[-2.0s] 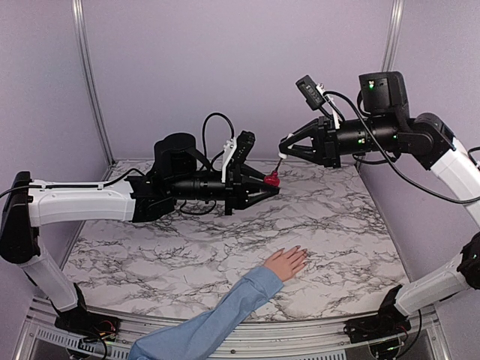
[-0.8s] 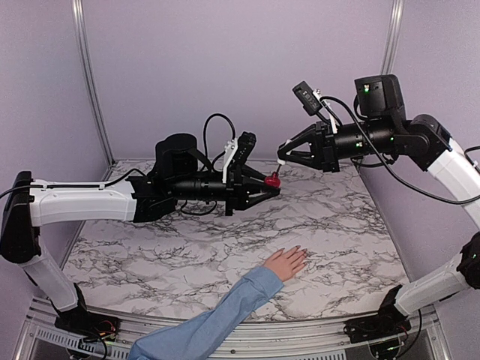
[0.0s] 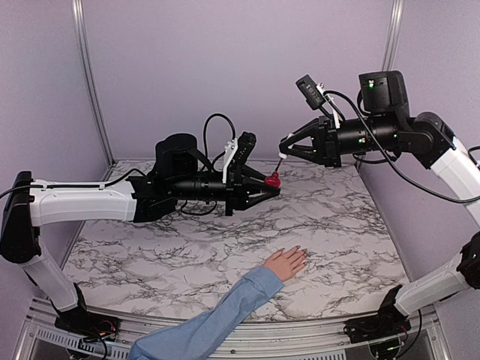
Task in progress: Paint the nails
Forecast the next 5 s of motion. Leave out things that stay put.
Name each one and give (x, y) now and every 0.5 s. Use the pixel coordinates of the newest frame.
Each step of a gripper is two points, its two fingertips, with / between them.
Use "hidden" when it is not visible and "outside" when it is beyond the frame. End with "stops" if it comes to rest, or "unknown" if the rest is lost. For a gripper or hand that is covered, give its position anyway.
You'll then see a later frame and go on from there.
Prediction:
red nail polish bottle: (272, 182) (272, 182) (272, 182) (272, 182) (273, 183) (273, 184) (271, 181) (268, 179) (255, 174) (233, 164) (225, 165)
white nail polish brush cap: (285, 149) (284, 155) (282, 159) (280, 163) (279, 164) (279, 164) (282, 156) (299, 154) (320, 182) (324, 228) (320, 241)
robot's left gripper: (276, 186)/(277, 191) (276, 186)/(277, 191) (277, 187)/(278, 192) (277, 187)/(279, 192) (278, 187)/(279, 192) (278, 188)/(279, 193) (276, 185)/(277, 190) (274, 186)/(275, 191) (263, 179)/(265, 183) (231, 163)/(234, 166) (228, 166)/(231, 169)
robot's right gripper: (281, 147)/(282, 145) (280, 153)/(281, 150) (277, 157)/(278, 154) (275, 164)/(276, 161) (275, 163)/(276, 161) (274, 166)/(274, 164) (278, 156)/(279, 153) (292, 143)/(293, 141) (319, 181)/(321, 180) (316, 229)/(319, 229) (316, 234)/(319, 233)

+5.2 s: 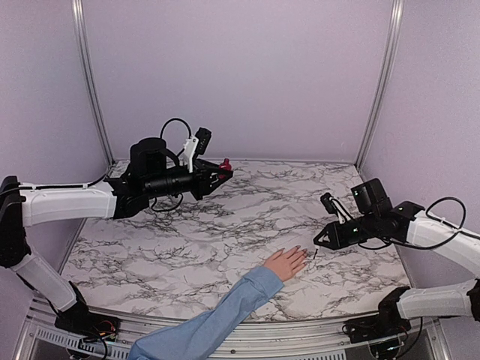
white nail polish brush cap: (320, 241) (318, 243) (325, 244) (323, 248) (316, 252) stops
robot's right gripper: (315, 240)/(318, 240) (311, 242)/(314, 242) (322, 241)/(324, 241) (320, 245)/(322, 246) (312, 251)/(315, 251) stops

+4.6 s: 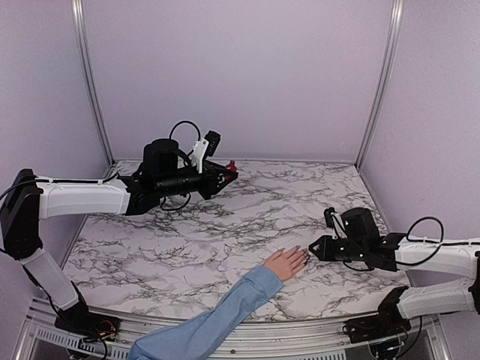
robot's right gripper: (311, 247)/(314, 248) (311, 247)/(315, 248) (313, 247)/(317, 247) (316, 242)/(319, 243) (312, 243)/(315, 243) (309, 246)/(312, 247) (310, 246)/(313, 247) (309, 247)/(313, 247) (312, 248)/(315, 248) (314, 248)/(317, 249) (316, 240)/(320, 240)

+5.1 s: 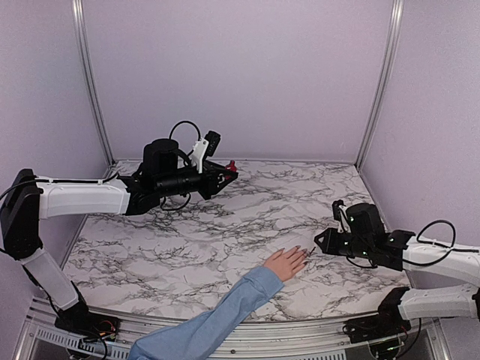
white nail polish brush cap: (319, 241) (315, 247) stops
robot's right gripper: (316, 239)/(320, 239) (311, 245)/(314, 245) stops

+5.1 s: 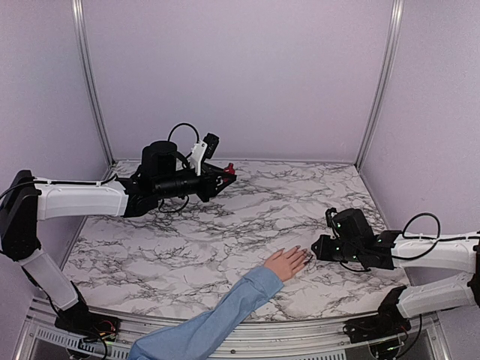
robot's right gripper: (313, 247)/(317, 247) (314, 246)/(317, 247) (316, 239)/(320, 240) (314, 237)/(318, 238) (312, 243)/(315, 244) (310, 246)/(313, 247) stops

